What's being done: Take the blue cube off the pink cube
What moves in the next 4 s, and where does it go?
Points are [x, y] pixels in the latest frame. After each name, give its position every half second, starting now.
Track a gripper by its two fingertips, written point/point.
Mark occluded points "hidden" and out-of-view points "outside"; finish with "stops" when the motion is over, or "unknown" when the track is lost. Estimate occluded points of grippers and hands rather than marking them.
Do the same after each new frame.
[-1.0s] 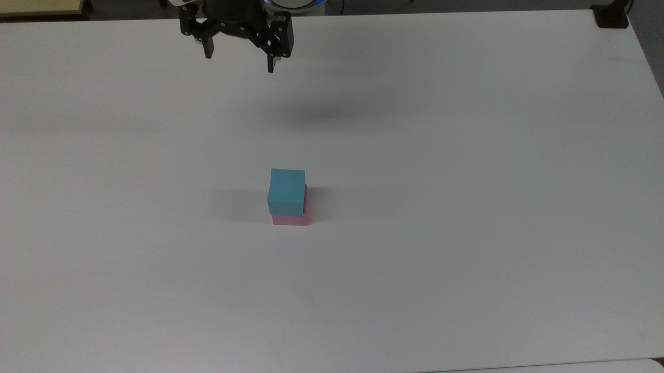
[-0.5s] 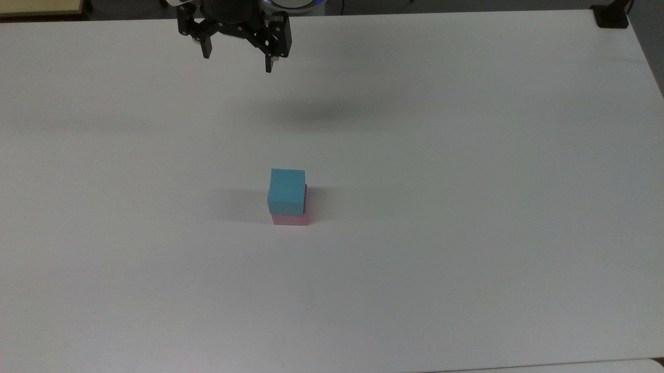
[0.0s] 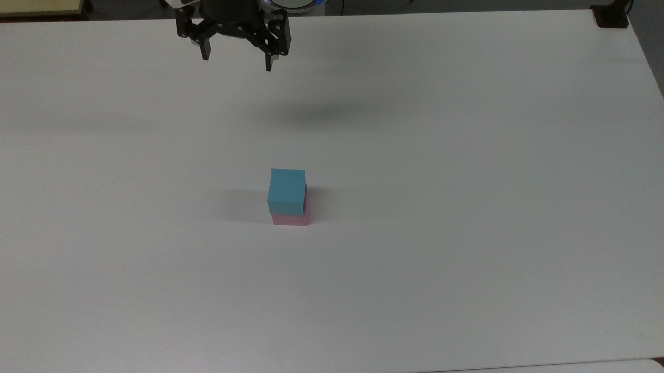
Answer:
blue cube: [286, 192] [286, 192] [286, 192] [286, 192] [276, 191] [217, 190] [174, 194] [181, 199] [181, 199]
black robot gripper: [205, 59]/[269, 70] [214, 101]/[275, 108] [243, 156]/[300, 159] [259, 182]/[309, 185] [256, 185]/[296, 188] [201, 185]/[237, 188] [155, 190]/[196, 193] [153, 182]/[209, 184] [168, 110]/[230, 116]

